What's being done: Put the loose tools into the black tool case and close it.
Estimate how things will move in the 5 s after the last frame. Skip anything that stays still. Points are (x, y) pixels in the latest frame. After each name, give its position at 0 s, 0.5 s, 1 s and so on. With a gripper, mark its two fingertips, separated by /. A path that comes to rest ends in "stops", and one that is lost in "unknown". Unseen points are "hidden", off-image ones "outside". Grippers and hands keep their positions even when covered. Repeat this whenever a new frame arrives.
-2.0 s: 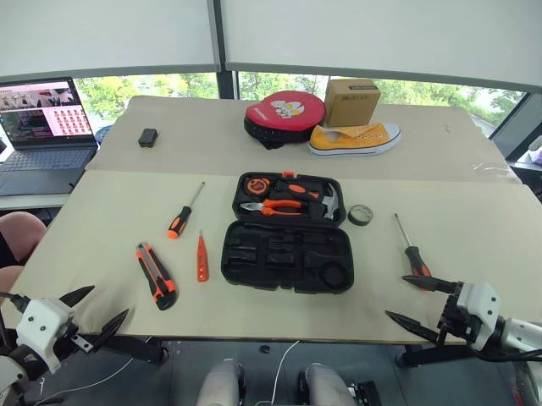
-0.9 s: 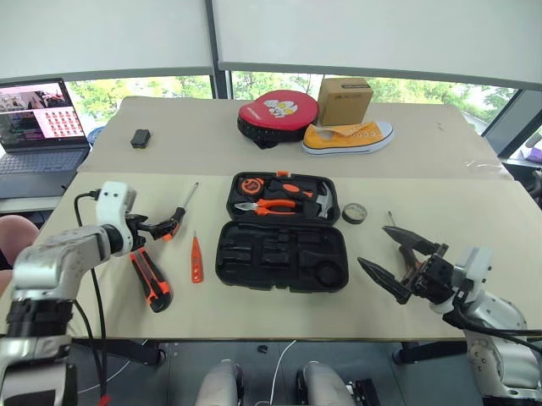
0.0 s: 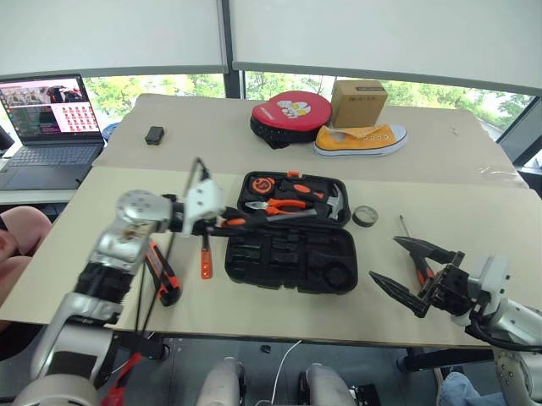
small orange and black screwdriver: (264, 218) (277, 230) (276, 232) (280, 233) (276, 233) (275, 232) (274, 232) (271, 232) (273, 232) (268, 232) (266, 232)
large orange and black screwdriver: (419, 258) (416, 255) (416, 255) (420, 258) (416, 256) (415, 254) (419, 244) (411, 210) (308, 241) (300, 242) (298, 243)
orange voltage tester pen: (206, 255) (203, 256) (203, 256) (206, 256) (204, 257) (205, 256) (202, 257) (198, 259) (200, 257) (196, 259) (194, 260)
orange and black utility knife: (161, 272) (158, 274) (158, 274) (161, 272) (158, 275) (160, 273) hidden hidden (153, 276) (149, 278) (147, 279)
black tool case: (292, 234) (289, 233) (289, 233) (292, 233) (289, 233) (289, 233) (288, 233) (284, 233) (285, 233) (280, 233) (279, 233)
left gripper: (251, 216)/(256, 225) (269, 226)/(270, 233) (281, 218)/(280, 225) (272, 225)/(273, 236) (238, 216)/(247, 252) (210, 249)/(218, 291) (226, 247)/(233, 291) (214, 239)/(224, 280) (195, 238)/(209, 274) (195, 238)/(212, 273) (198, 241)/(215, 275)
right gripper: (393, 238)/(369, 271) (394, 240)/(368, 273) (392, 244)/(368, 276) (401, 254)/(375, 281) (457, 293)/(423, 308) (468, 279)/(435, 287) (435, 259)/(416, 265) (425, 220)/(411, 227) (320, 234)/(322, 248) (314, 233)/(317, 250) (302, 227)/(303, 234)

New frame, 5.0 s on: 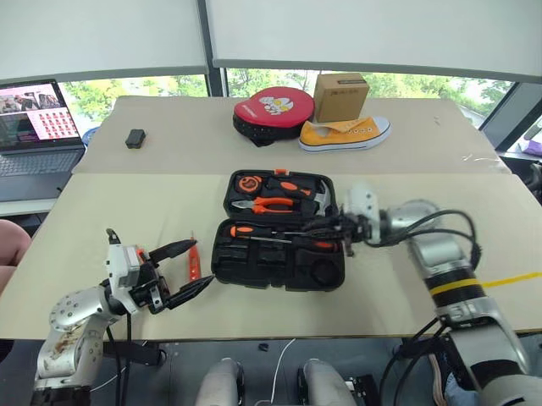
orange voltage tester pen: (194, 260) (191, 261) (196, 260) (196, 260) (193, 261) (200, 258) (194, 251) (170, 241) (185, 252) stops
left gripper: (198, 241)/(215, 275) (196, 246)/(215, 280) (108, 271)/(138, 290) (64, 291)/(101, 299) (172, 252)/(205, 258) (190, 253)/(219, 256) (189, 254)/(199, 257) (168, 240)/(176, 244) (181, 250)/(190, 255) (184, 229)/(205, 241) (185, 240)/(207, 256)
right gripper: (302, 227)/(303, 234) (289, 238)/(290, 244) (326, 216)/(322, 231) (368, 237)/(357, 273) (353, 222)/(343, 264) (352, 218)/(341, 260) (356, 219)/(343, 261) (358, 222)/(348, 264) (360, 226)/(347, 267) (362, 231)/(351, 273) (364, 232)/(355, 273)

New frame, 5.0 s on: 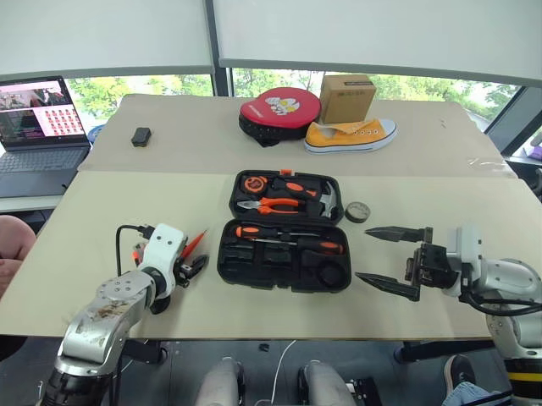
orange voltage tester pen: (186, 251) (188, 250) (189, 250) (183, 248) (183, 249) (185, 252) (224, 234) (256, 241) (260, 247) stops
left gripper: (185, 240)/(207, 256) (193, 243)/(214, 257) (200, 244)/(219, 257) (185, 243)/(205, 255) (177, 241)/(194, 250) (185, 247)/(195, 252) (217, 228)/(220, 242) (249, 238)/(252, 246) (256, 244)/(257, 253) (278, 220)/(275, 248) (266, 228)/(265, 236)
right gripper: (364, 232)/(355, 273) (364, 232)/(354, 274) (364, 233)/(354, 275) (362, 229)/(352, 271) (360, 228)/(351, 271) (358, 230)/(349, 272) (373, 225)/(361, 267) (369, 228)/(355, 270) (368, 228)/(353, 270) (365, 229)/(349, 271) (360, 232)/(345, 272)

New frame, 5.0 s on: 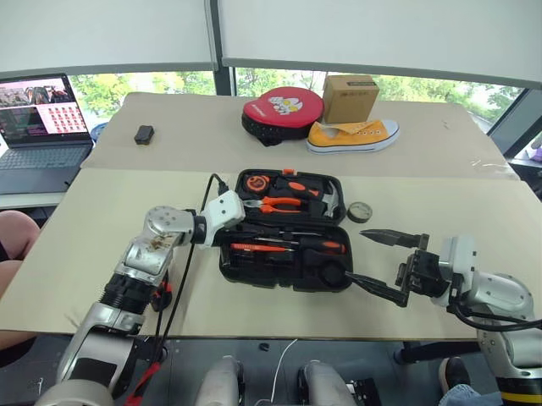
orange and black utility knife: (158, 277) (158, 277) (158, 277) (158, 277) (155, 277) (162, 273) (160, 273) (169, 254) (257, 255) (263, 270) (271, 271)
left gripper: (266, 228)/(265, 236) (263, 241)/(263, 247) (264, 244)/(263, 250) (261, 247)/(261, 254) (129, 259)/(155, 276) (69, 293)/(108, 304) (131, 279)/(163, 283) (164, 253)/(184, 261) (252, 249)/(257, 264) (263, 262)/(263, 276) (271, 263)/(273, 277)
right gripper: (360, 232)/(345, 272) (360, 232)/(344, 271) (359, 232)/(344, 271) (359, 230)/(344, 269) (362, 234)/(350, 275) (348, 244)/(340, 289) (339, 243)/(333, 288) (338, 243)/(332, 288) (359, 245)/(349, 290) (368, 256)/(351, 300) (368, 258)/(351, 302)

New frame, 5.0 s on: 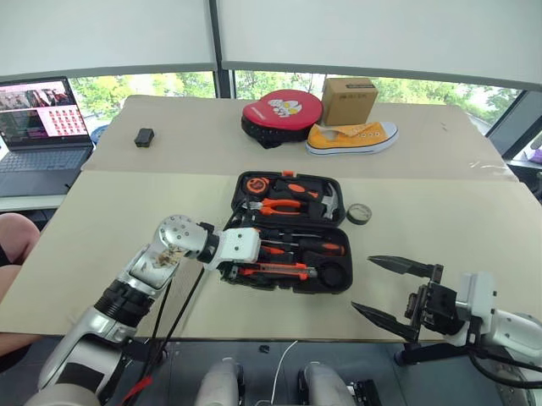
roll of black tape: (359, 213) (359, 213) (360, 214) (353, 213) (353, 213) (354, 213) (355, 211) (350, 219) (340, 238) (330, 257) (331, 270)
left gripper: (271, 263)/(273, 277) (271, 255)/(276, 276) (282, 266)/(281, 274) (274, 269)/(273, 276) (245, 261)/(248, 272) (180, 231)/(198, 261) (206, 217)/(222, 249) (215, 218)/(229, 252) (218, 229)/(229, 266) (221, 240)/(229, 279) (214, 243)/(223, 282)
right gripper: (368, 258)/(351, 302) (366, 252)/(350, 296) (362, 252)/(346, 295) (364, 253)/(347, 294) (382, 246)/(361, 282) (412, 229)/(388, 257) (371, 196)/(360, 227) (349, 209)/(344, 241) (339, 229)/(335, 256) (330, 249)/(326, 272) (330, 257)/(326, 280)

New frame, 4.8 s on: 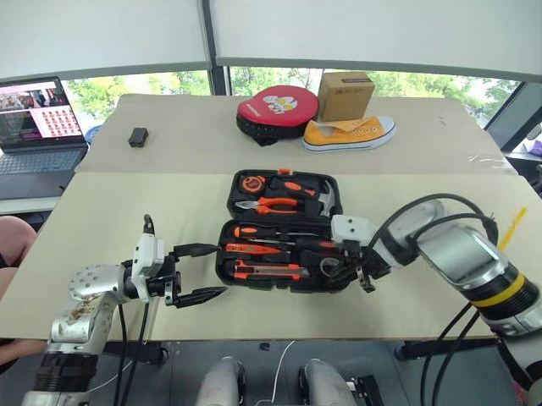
small orange and black screwdriver: (270, 233) (270, 233) (269, 234) (268, 235) (268, 255) (269, 264) (270, 262) (270, 260) (269, 256) hidden hidden
large orange and black screwdriver: (302, 245) (303, 246) (302, 248) (301, 249) (303, 268) (304, 276) (306, 275) (306, 273) (304, 270) hidden hidden
orange voltage tester pen: (255, 249) (255, 250) (254, 251) (252, 252) (253, 275) (253, 284) (255, 282) (255, 280) (254, 277) hidden hidden
orange and black utility knife: (267, 271) (266, 272) (265, 274) (263, 274) (265, 300) (267, 311) (269, 309) (268, 305) (267, 301) hidden hidden
roll of black tape: (331, 267) (331, 273) (329, 277) (328, 278) (334, 300) (338, 310) (340, 309) (339, 306) (337, 302) hidden hidden
black tool case: (284, 233) (284, 235) (283, 235) (281, 236) (283, 256) (285, 264) (287, 262) (286, 258) (286, 248) (287, 271) (288, 293)
left gripper: (221, 248)/(228, 288) (203, 237)/(216, 272) (207, 229)/(216, 252) (224, 224)/(224, 229) (216, 237)/(219, 243) (222, 235)/(224, 241) (234, 228)/(234, 234) (232, 223)/(232, 229) (223, 217)/(224, 222) (202, 241)/(213, 260) (199, 247)/(207, 260)
right gripper: (331, 260)/(326, 282) (329, 252)/(326, 279) (333, 244)/(332, 265) (340, 237)/(342, 244) (351, 250)/(349, 257) (346, 244)/(344, 251) (334, 233)/(335, 239) (335, 229)/(335, 235) (344, 224)/(345, 230) (359, 245)/(356, 266) (359, 305)/(357, 319)

